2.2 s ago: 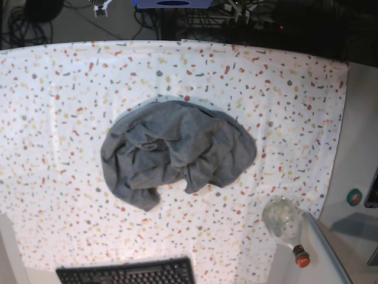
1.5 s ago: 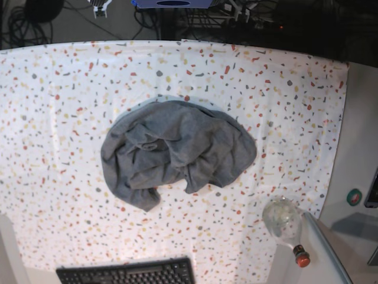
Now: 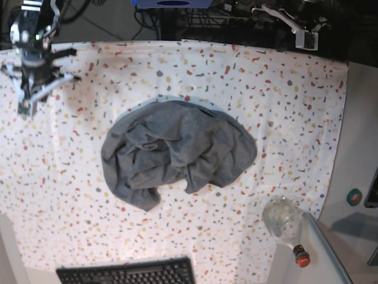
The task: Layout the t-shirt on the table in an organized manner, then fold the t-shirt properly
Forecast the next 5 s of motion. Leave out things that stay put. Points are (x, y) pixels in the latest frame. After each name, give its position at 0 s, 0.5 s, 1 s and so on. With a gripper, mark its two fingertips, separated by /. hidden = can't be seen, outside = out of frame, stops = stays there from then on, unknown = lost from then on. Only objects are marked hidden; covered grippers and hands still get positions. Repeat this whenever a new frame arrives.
grey t-shirt: (176, 149) (176, 149) (176, 149) (175, 150) (174, 152) (174, 143) (175, 125) (175, 123) (177, 125) (175, 145) (173, 162)
robot's left gripper: (282, 53)/(282, 53) (288, 81)/(288, 81) (311, 69)/(311, 69) (314, 79)/(314, 80) (312, 84)/(312, 84) (333, 104)/(333, 104) (293, 168)/(293, 168) (237, 156)/(237, 156) (249, 115)/(249, 115) (249, 95)/(249, 94) (260, 81)/(259, 81)
robot's right gripper: (47, 113)/(47, 113) (174, 185)/(149, 194) (203, 182)/(180, 197) (198, 179)/(196, 179) (171, 195)/(170, 195) (212, 119)/(211, 120) (202, 80)/(194, 87) (118, 141)/(101, 141) (135, 142)/(122, 142) (130, 193)/(129, 193) (177, 229)/(158, 235)

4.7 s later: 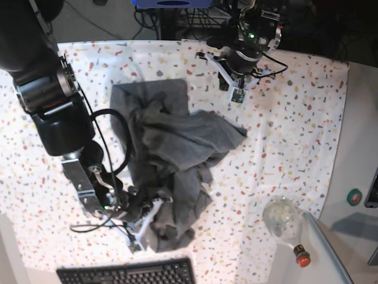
grey t-shirt: (172, 157) (174, 165) (175, 168) (159, 170) (144, 174) (136, 172) (128, 170) (107, 164) (94, 162) (84, 160) (84, 160)
robot's left gripper: (228, 91)/(228, 91) (298, 81)/(298, 81) (332, 96)/(324, 98) (335, 94)/(327, 96) (338, 96)/(330, 98) (344, 92)/(319, 99) (344, 94)/(319, 101) (331, 103)/(305, 108) (333, 104)/(307, 109) (337, 100)/(311, 105) (335, 102)/(309, 107)
robot's right gripper: (151, 221)/(150, 221) (150, 219)/(129, 222) (119, 147)/(100, 143) (82, 157)/(80, 157) (41, 205)/(28, 197) (103, 137)/(86, 127) (131, 140)/(116, 133) (43, 129)/(41, 129) (18, 145)/(3, 138) (91, 132)/(69, 137) (81, 138)/(81, 138)

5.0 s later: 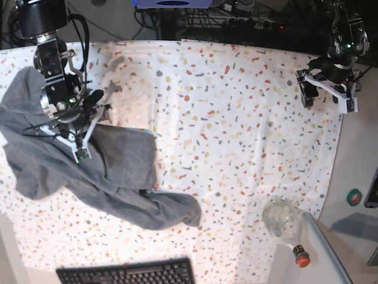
grey t-shirt: (84, 160) (84, 154) (86, 145) (86, 144) (86, 143) (86, 142) (115, 136) (145, 130) (146, 131) (143, 136) (138, 145)
robot's left gripper: (335, 102)/(309, 107) (270, 122)/(242, 121) (329, 121)/(304, 126) (332, 115)/(307, 121) (331, 107)/(306, 113) (331, 106)/(306, 112) (362, 103)/(340, 112) (360, 99)/(339, 108) (334, 105)/(321, 107) (248, 115)/(247, 115) (268, 93)/(268, 93)
robot's right gripper: (81, 138)/(81, 138) (95, 120)/(94, 120) (88, 67)/(87, 67) (112, 109)/(91, 122) (150, 150)/(130, 161) (155, 150)/(154, 151) (185, 209)/(184, 209) (207, 85)/(206, 86) (196, 124)/(182, 137) (158, 159)/(142, 169) (120, 178)/(119, 178)

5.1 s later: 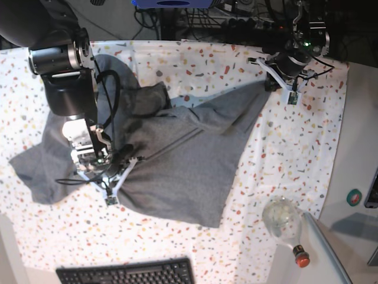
grey t-shirt: (137, 147) (130, 148) (130, 148) (133, 146) (135, 143) (137, 142) (137, 142) (135, 147) (130, 157) stops
robot's left gripper: (274, 91)/(274, 91) (306, 107)/(306, 107) (353, 85)/(346, 88) (353, 84)/(346, 87) (354, 87)/(347, 91) (312, 129)/(304, 131) (210, 162)/(210, 162) (218, 173)/(218, 173) (192, 221)/(192, 221) (171, 149)/(171, 149) (178, 124)/(156, 124)
robot's right gripper: (114, 180)/(114, 180) (129, 187)/(121, 189) (206, 145)/(185, 154) (205, 132)/(199, 134) (222, 87)/(221, 88) (209, 78)/(202, 84) (68, 110)/(68, 110) (42, 147)/(42, 147) (33, 179)/(33, 179) (30, 155)/(30, 155) (40, 145)/(40, 145)

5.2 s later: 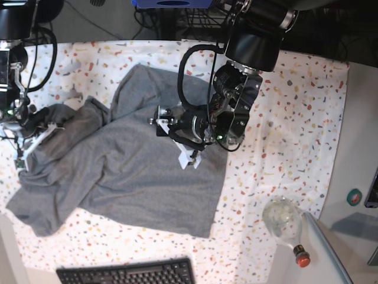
grey t-shirt: (130, 157) (131, 156) (132, 156) (132, 153) (129, 149) (127, 145) (129, 182) (105, 242) (103, 206) (109, 165) (109, 153)
robot's left gripper: (179, 123)/(157, 122) (172, 115)/(170, 115) (208, 115)/(207, 115) (232, 66)/(231, 66) (246, 72)/(245, 72) (265, 90)/(264, 90) (232, 192)/(231, 192) outside (239, 188)/(237, 188) (238, 99)/(237, 99) (250, 83)/(228, 86)
robot's right gripper: (39, 146)/(39, 146) (44, 143)/(44, 143) (58, 132)/(58, 132) (35, 134)/(34, 134) (60, 109)/(43, 105) (15, 113)/(14, 112) (15, 192)/(14, 192) outside outside (3, 112)/(2, 112) (9, 97)/outside

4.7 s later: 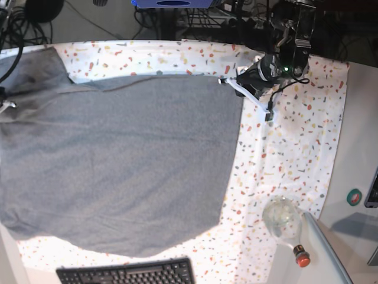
grey t-shirt: (109, 154) (109, 152) (109, 152) (109, 152) (109, 152) (111, 152) (123, 152) (146, 150) (152, 146) stops
robot's left gripper: (240, 93)/(239, 93) (270, 85)/(240, 89) (225, 144)/(225, 144) (225, 121)/(225, 121) (253, 114)/(253, 114) (205, 161)/(205, 161) (249, 162)/(249, 162) (272, 158)/(272, 158) (315, 104)/(295, 111) (314, 64)/(289, 75) (291, 72)/(272, 79)
robot's right gripper: (0, 104)/outside (3, 102)/outside (8, 92)/(8, 92) (18, 71)/(18, 71) (2, 100)/(2, 100) (17, 152)/(17, 152) (24, 144)/(24, 144) (35, 151)/(35, 151) (33, 137)/(33, 137) (34, 134)/(34, 134) (14, 127)/(14, 127)

